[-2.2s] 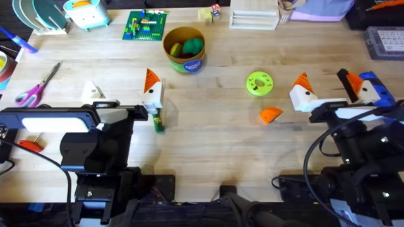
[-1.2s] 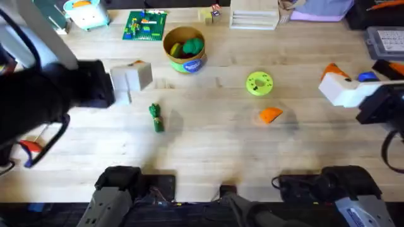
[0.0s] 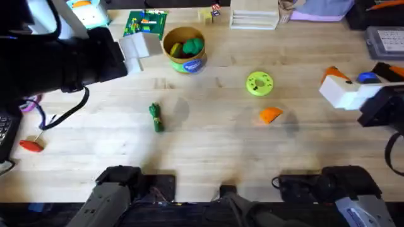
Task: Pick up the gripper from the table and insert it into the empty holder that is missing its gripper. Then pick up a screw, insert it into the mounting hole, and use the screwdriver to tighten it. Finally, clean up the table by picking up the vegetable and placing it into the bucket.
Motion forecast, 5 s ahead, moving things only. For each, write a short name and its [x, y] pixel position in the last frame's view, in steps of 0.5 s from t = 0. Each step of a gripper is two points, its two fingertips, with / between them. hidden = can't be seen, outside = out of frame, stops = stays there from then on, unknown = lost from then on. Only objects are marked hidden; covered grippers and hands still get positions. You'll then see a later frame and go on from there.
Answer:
left gripper: [124, 47]/[158, 45] [156, 44]/[195, 56] [177, 47]/[231, 78] [179, 80]/[226, 111] [176, 87]/[225, 119] [178, 88]/[227, 121] [183, 90]/[229, 129] [194, 98]/[235, 146] [201, 104]/[237, 158] stops
right gripper: [333, 66]/[376, 65] [333, 66]/[376, 65] [333, 66]/[376, 65] [333, 66]/[376, 65] [333, 66]/[376, 65] [333, 66]/[376, 65] [331, 67]/[374, 66] [312, 81]/[349, 77] [275, 109]/[304, 94] [268, 114]/[295, 99] [261, 119]/[285, 103]

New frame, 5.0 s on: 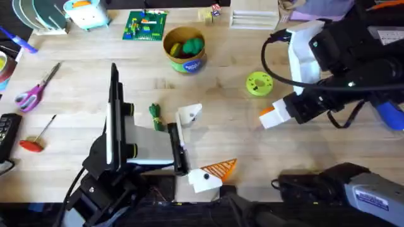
orange gripper fingertip: [271, 115] [271, 115] [270, 114] [276, 104] [254, 108] [226, 116] [215, 119] [214, 116] [203, 113] [197, 110] [192, 108]
left gripper: [201, 104]/[237, 158] [201, 104]/[237, 158] [201, 104]/[237, 158] [201, 104]/[237, 158] [201, 104]/[237, 158] [201, 104]/[237, 158] [201, 104]/[237, 158] [201, 103]/[237, 158] [199, 102]/[236, 153] [194, 99]/[234, 146] [190, 96]/[232, 139]
right gripper: [261, 119]/[285, 103] [264, 119]/[284, 105] [271, 117]/[280, 109] [278, 105]/[284, 100] [262, 110]/[266, 105] [240, 119]/[242, 115] [229, 120]/[231, 123] [227, 117]/[230, 120] [217, 113]/[220, 117] [210, 110]/[213, 113] [203, 107]/[206, 110]

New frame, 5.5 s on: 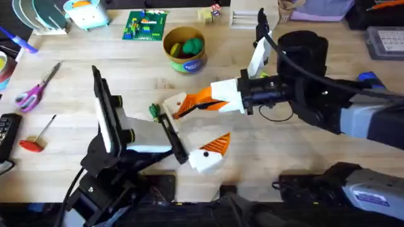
orange gripper fingertip: [187, 105] [187, 105] [188, 106] [191, 108] [196, 111] [201, 114] stops
left gripper: [186, 93]/[230, 132] [186, 93]/[231, 133] [187, 93]/[231, 134] [195, 98]/[232, 139] [207, 106]/[234, 146] [219, 113]/[236, 153] [222, 115]/[236, 156] stops
right gripper: [196, 104]/[199, 107] [196, 104]/[199, 107] [196, 104]/[200, 108] [196, 105]/[201, 110] [196, 105]/[204, 111] [197, 106]/[206, 113] [212, 90]/[224, 99] [231, 70]/[246, 80] [240, 74]/[258, 76] [243, 94]/[263, 80] [244, 97]/[263, 82]

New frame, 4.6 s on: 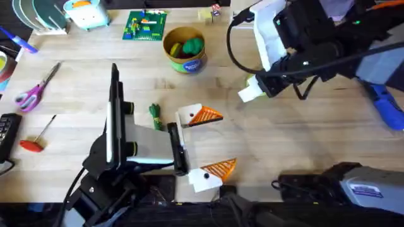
right gripper: [243, 98]/[264, 81] [245, 97]/[263, 82] [250, 93]/[261, 84] [254, 90]/[258, 87] [256, 76]/[259, 74] [241, 67]/[244, 65] [214, 88]/[216, 85] [195, 107]/[197, 104] [192, 111]/[194, 108] [190, 112]/[193, 109] [189, 113]/[192, 111]

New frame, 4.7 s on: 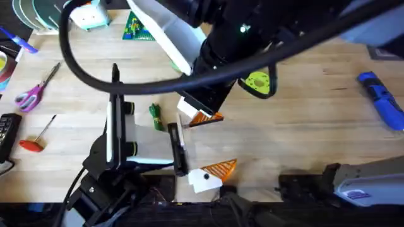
orange gripper fingertip: [204, 117] [204, 117] [205, 119] [204, 118] [204, 117] [204, 117] [204, 117] [205, 119] [206, 121] [209, 133] [210, 136]
small black screw: hidden hidden hidden hidden hidden [191, 113] [191, 113] [192, 116] [193, 119] [196, 131] [196, 134]
left gripper: [223, 119]/[237, 159] [223, 119]/[237, 159] [224, 120]/[237, 160] [224, 120]/[237, 159] [224, 119]/[237, 158] [224, 119]/[236, 158] [224, 119]/[236, 158] [225, 120]/[236, 156] [226, 123]/[235, 153] [230, 134]/[231, 141] [230, 136]/[230, 138]
right gripper: [189, 112]/[192, 109] [189, 114]/[191, 112] [189, 117]/[192, 114] [186, 121]/[196, 110] [181, 128]/[202, 104] [195, 98]/[220, 74] [214, 82]/[240, 59] [236, 111]/[255, 82] [259, 150]/[270, 113] [265, 157]/[274, 119] [281, 115]/[310, 92]

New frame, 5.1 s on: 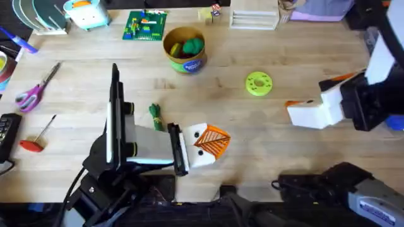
blue electric screwdriver: [384, 102] [384, 102] [384, 102] [384, 102] [384, 102] [383, 102] [382, 103] [382, 103] [383, 103] [388, 99] [396, 92]
right gripper: [285, 104]/[319, 86] [336, 84]/[364, 69] [351, 84]/[377, 71] [358, 89]/[384, 77] [362, 92]/[387, 81] [361, 91]/[385, 81] [359, 91]/[383, 82] [359, 90]/[381, 82] [360, 90]/[379, 83] [371, 84]/[390, 80] [383, 76]/[403, 74]

